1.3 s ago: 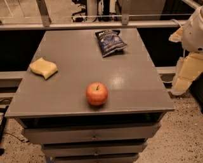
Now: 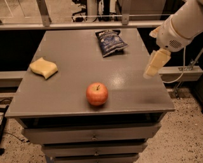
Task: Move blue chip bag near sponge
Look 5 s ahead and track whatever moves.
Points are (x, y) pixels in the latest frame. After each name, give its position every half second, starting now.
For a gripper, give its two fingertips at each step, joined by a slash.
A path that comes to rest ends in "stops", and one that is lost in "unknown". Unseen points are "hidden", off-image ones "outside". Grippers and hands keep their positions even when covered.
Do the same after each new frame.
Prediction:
blue chip bag: (110, 42) (110, 42) (110, 42) (110, 42) (110, 42) (110, 42) (110, 40) (113, 39) (112, 41) (91, 46) (74, 54)
robot gripper with yellow fingers: (146, 77)/(150, 34) (136, 68)/(144, 32) (126, 62)/(136, 32) (118, 58)/(129, 32) (114, 53)/(125, 33) (111, 49)/(121, 33) (112, 45)/(117, 37) (116, 44)/(119, 38) (115, 44)/(117, 39) (96, 44)/(97, 40) (82, 50)/(82, 46)

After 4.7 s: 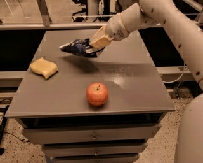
blue chip bag: (83, 48) (69, 56) (58, 61) (58, 58) (58, 53) (59, 54) (60, 56) (61, 59) (62, 62) stops
yellow sponge: (43, 68) (41, 68) (34, 69) stops
robot gripper with yellow fingers: (90, 44)/(90, 40) (77, 53)/(77, 49) (67, 59)/(67, 55) (67, 55)/(66, 51) (68, 49)/(68, 46) (68, 50)/(68, 46) (69, 53)/(68, 45) (70, 58)/(68, 43) (71, 62)/(68, 41) (83, 64)/(79, 31) (100, 57)/(96, 25)

